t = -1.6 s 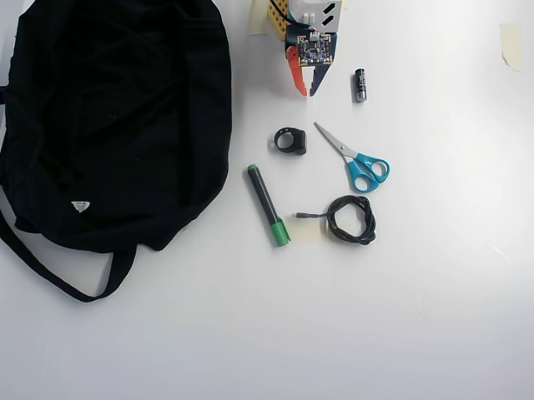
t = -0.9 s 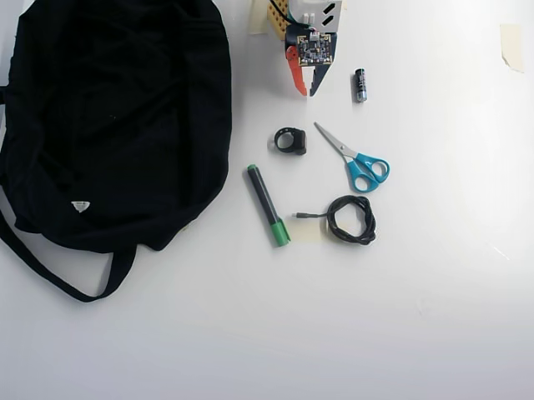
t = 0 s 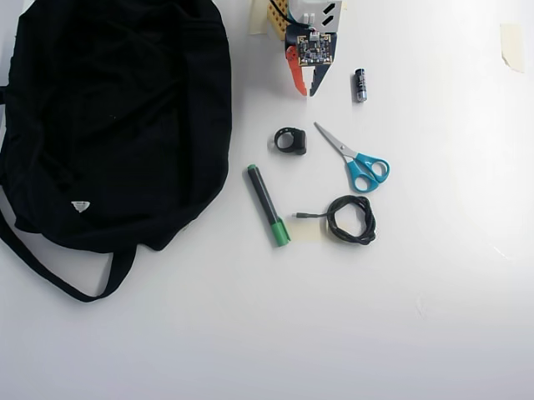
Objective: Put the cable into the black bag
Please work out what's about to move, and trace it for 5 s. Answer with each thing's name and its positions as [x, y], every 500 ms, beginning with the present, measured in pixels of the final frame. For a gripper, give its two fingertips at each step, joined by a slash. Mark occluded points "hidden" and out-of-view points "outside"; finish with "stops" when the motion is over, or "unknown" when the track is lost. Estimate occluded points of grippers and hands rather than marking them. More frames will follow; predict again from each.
gripper: [310, 96]/[310, 96] [310, 96]/[310, 96] [317, 117]/[317, 117] [332, 162]/[332, 162] [348, 213]/[348, 213] [338, 241]/[338, 241] [328, 241]/[328, 241] [313, 225]/[313, 225] [310, 186]/[310, 186] [315, 158]/[315, 158] [329, 155]/[329, 155]

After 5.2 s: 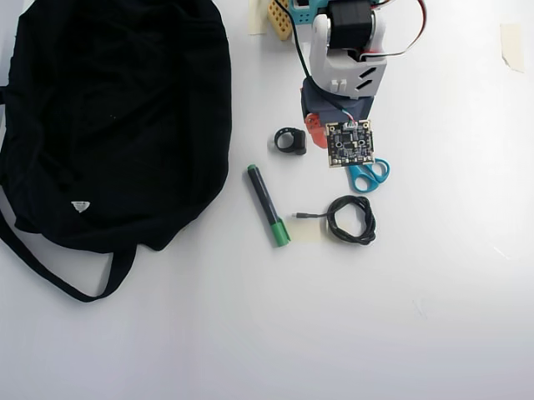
gripper: [331, 155]/[331, 155] [347, 154]/[347, 154] [349, 172]/[349, 172] [355, 200]/[355, 200] [358, 208]/[352, 213] [360, 207]/[346, 221] [358, 217]/[344, 232] [352, 220]/[338, 235] [346, 221]/[332, 236] stops

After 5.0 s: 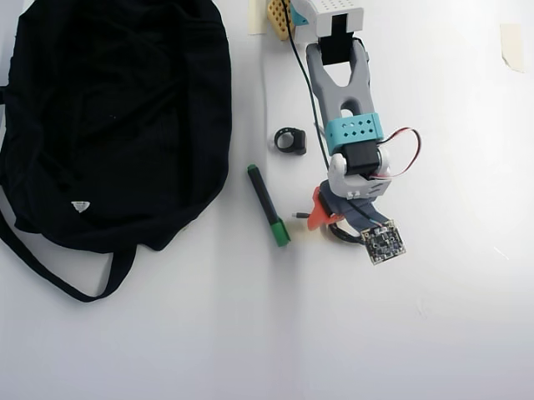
coiled black cable: [347, 220] [347, 220] [347, 220] [347, 220] [346, 219] [349, 217] [352, 211] [353, 209] [353, 208] [355, 210] [349, 212]
blue-handled scissors: [358, 162] [358, 162] [358, 162] [358, 162] [358, 162] [358, 162] [355, 155] [353, 151] stops
gripper: [345, 221]/[330, 236] [344, 220]/[329, 236] [344, 220]/[329, 235] [344, 220]/[330, 234] [344, 220]/[335, 229] [344, 220]/[339, 226] [344, 220]/[343, 221] [346, 222]/[345, 223] [348, 217]/[348, 218] [350, 210]/[350, 210] [345, 209]/[345, 209]

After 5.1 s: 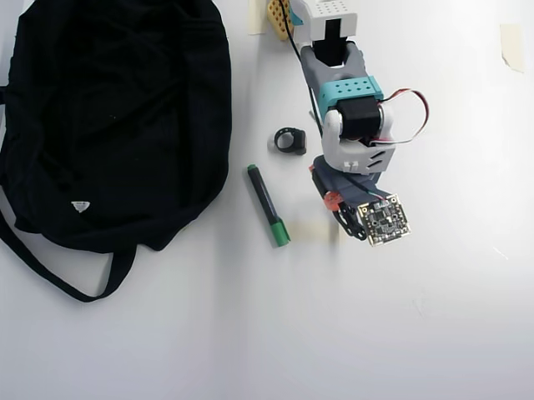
coiled black cable: [347, 212] [330, 189] [313, 166] [272, 135] [209, 96] [164, 71] [134, 55] [128, 52] stops
gripper: [341, 210]/[341, 210] [335, 197]/[335, 197] [314, 164]/[314, 164] [268, 123]/[268, 123] [198, 91]/[198, 91] [110, 29]/[110, 29] [131, 53]/[116, 40] [292, 112]/[286, 113] [343, 94]/[343, 94] [352, 90]/[352, 90] [339, 100]/[339, 100]

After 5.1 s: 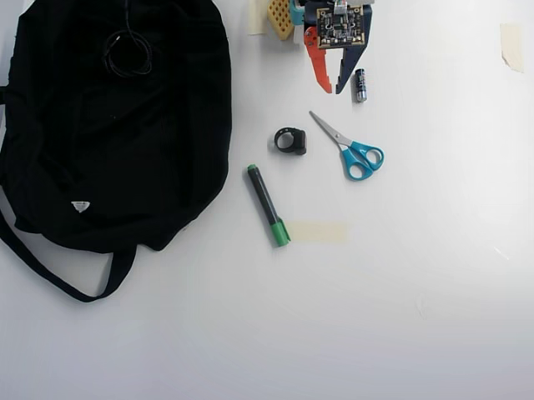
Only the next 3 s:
gripper: [337, 100]/[337, 101] [326, 93]/[326, 93] [321, 95]/[321, 95] stops

